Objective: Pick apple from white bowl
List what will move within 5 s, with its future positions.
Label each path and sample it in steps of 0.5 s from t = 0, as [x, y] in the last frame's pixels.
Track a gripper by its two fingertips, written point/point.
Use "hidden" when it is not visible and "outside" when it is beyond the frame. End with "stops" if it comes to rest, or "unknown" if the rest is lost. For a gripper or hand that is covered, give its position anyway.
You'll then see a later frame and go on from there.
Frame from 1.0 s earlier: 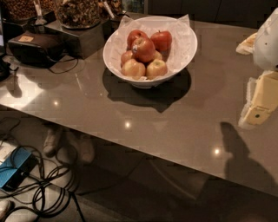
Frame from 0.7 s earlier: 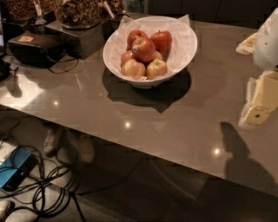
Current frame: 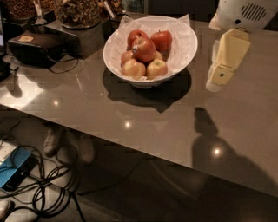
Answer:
robot gripper with yellow fingers: [213, 89]/[211, 26] [205, 85]/[207, 23] [160, 64]/[169, 10] [155, 60]/[167, 10] [139, 47]/[159, 7] [133, 44]/[156, 14] [131, 45]/[154, 18] [130, 48]/[152, 22] [130, 51]/[150, 26] [131, 53]/[150, 28] [131, 55]/[151, 31]

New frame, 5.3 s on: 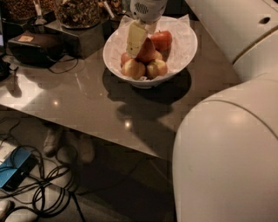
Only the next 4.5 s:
robot gripper with yellow fingers: [132, 56]/[151, 33] [133, 57]/[151, 34] [134, 58]/[150, 35] [134, 59]/[149, 38] [135, 63]/[152, 41] [136, 64]/[152, 42] [136, 63]/[152, 43] [137, 62]/[152, 44] [137, 59]/[151, 42] [137, 58]/[150, 40]

